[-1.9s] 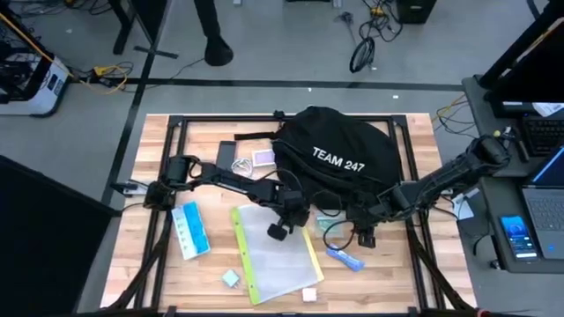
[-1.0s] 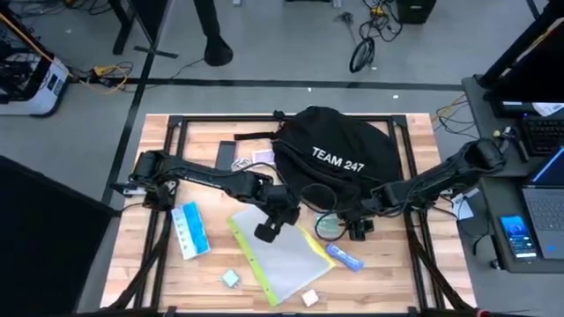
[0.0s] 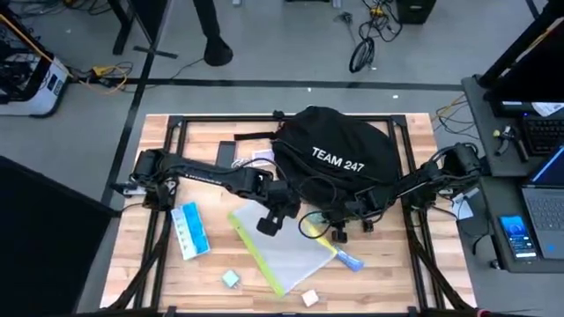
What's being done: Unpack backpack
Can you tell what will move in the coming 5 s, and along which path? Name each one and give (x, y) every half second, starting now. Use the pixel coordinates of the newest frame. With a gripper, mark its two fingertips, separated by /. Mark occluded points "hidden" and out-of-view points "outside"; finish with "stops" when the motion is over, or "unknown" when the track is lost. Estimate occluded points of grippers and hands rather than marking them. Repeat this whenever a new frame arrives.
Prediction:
translucent zipper pouch with green and yellow edges: (282, 244) (281, 249) (280, 253) (281, 245) (277, 230) (270, 224) (265, 225) (246, 231) stops
mint charger cube: (231, 278) (231, 278) (231, 278) (231, 278) (231, 278) (231, 278) (226, 281) (207, 292) stops
left gripper: (294, 217)/(297, 214) (288, 215)/(294, 212) (278, 222)/(284, 219) (271, 226)/(275, 224) (271, 214)/(275, 213) (274, 217)/(278, 215) (281, 230)/(284, 226) (267, 246)/(272, 241) (279, 237)/(286, 224) (276, 229)/(284, 216) (274, 223)/(281, 211)

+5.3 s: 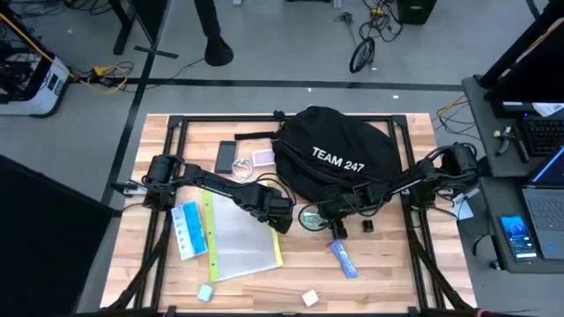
translucent zipper pouch with green and yellow edges: (243, 231) (243, 231) (248, 227) (252, 223) (258, 225) (266, 224) (264, 222) (264, 221) (264, 222) (263, 224) (263, 227)
left gripper: (271, 221)/(278, 210) (272, 217)/(275, 214) (280, 217)/(283, 213) (284, 217)/(286, 213) (287, 217)/(290, 214) (293, 218)/(295, 215) (291, 219)/(293, 215) (290, 221)/(293, 217) (289, 223)/(292, 220) (288, 226)/(291, 222) (287, 228)/(290, 224)
right gripper: (322, 225)/(318, 212) (322, 225)/(318, 211) (323, 224)/(319, 210) (322, 224)/(317, 210) (315, 223)/(310, 210) (289, 215)/(287, 203) (308, 225)/(303, 210) (330, 245)/(324, 228) (342, 260)/(337, 247) (324, 255)/(320, 245) (290, 241)/(288, 232)

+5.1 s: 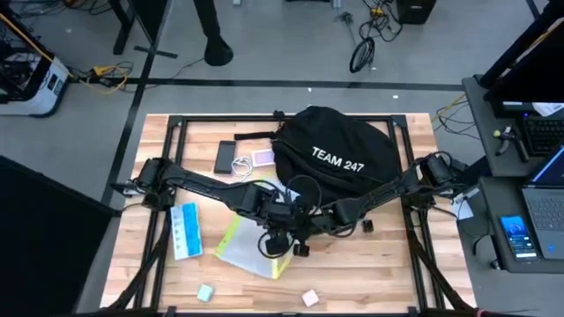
pale pink charger cube: (310, 298) (310, 298) (310, 298) (310, 298) (309, 296) (308, 295) hidden (288, 243) stops
right gripper: (284, 238)/(282, 229) (294, 240)/(290, 222) (313, 279)/(304, 261) (317, 301)/(304, 287) (315, 302)/(304, 290) (309, 290)/(301, 279) (284, 247)/(281, 235) (309, 249)/(306, 228) (342, 242)/(335, 223) (365, 236)/(356, 220) (369, 233)/(362, 223)

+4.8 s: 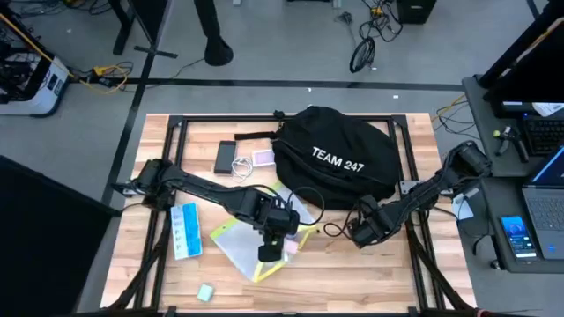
translucent zipper pouch with green and yellow edges: (264, 232) (264, 232) (271, 242) (278, 253) (283, 244) (276, 238) (261, 242) stops
left gripper: (284, 234)/(286, 231) (284, 234)/(286, 231) (286, 234)/(289, 231) (289, 234)/(291, 231) (294, 228)/(296, 225) (293, 226)/(298, 218) (283, 232)/(293, 217) (251, 262)/(266, 247) (209, 297)/(229, 287) (204, 297)/(221, 288) (199, 297)/(213, 290)
right gripper: (370, 232)/(362, 221) (368, 234)/(360, 225) (334, 234)/(329, 225) (300, 234)/(298, 225) (304, 231)/(302, 220) (308, 225)/(306, 212) (302, 221)/(300, 208) (300, 222)/(298, 209) stops

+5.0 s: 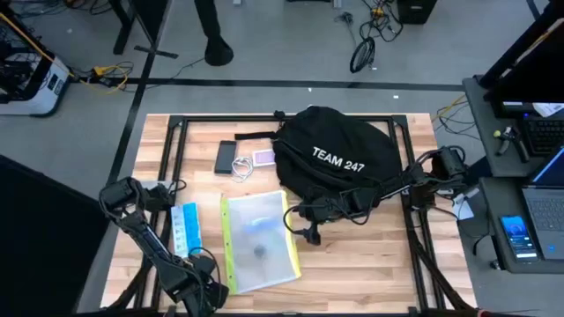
left gripper: (199, 297)/(213, 290) (218, 233)/(224, 223) (237, 169)/(236, 156) (238, 148)/(230, 136) (239, 148)/(226, 135) (229, 165)/(220, 153) (209, 195)/(212, 185) (188, 226)/(203, 218) (179, 237)/(200, 231) stops
right gripper: (297, 222)/(295, 209) (297, 216)/(295, 202) (297, 209)/(295, 196) (296, 203)/(294, 189) (296, 201)/(295, 188) (296, 203)/(295, 190) (297, 205)/(296, 192) (298, 208)/(296, 195) stops

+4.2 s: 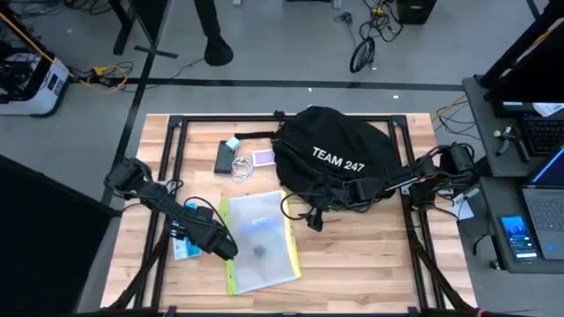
blue and white flat box: (186, 231) (187, 232) (188, 233) (196, 232) (232, 221) (253, 240) (266, 240) (271, 238) (276, 237) (284, 226) (307, 211)
left gripper: (178, 237)/(200, 232) (178, 237)/(200, 233) (179, 238)/(201, 235) (185, 237)/(206, 236) (216, 232)/(228, 238) (237, 240)/(243, 252) (250, 236)/(259, 252) (255, 236)/(263, 250) (260, 235)/(267, 248) (265, 225)/(271, 238) (278, 213)/(282, 214)
right gripper: (298, 210)/(296, 196) (298, 210)/(297, 196) (299, 210)/(297, 196) (301, 209)/(299, 195) (308, 206)/(306, 190) (302, 213)/(300, 188) (295, 236)/(285, 215) (296, 236)/(288, 217) (297, 236)/(290, 220) (303, 228)/(299, 215) (324, 216)/(323, 205)

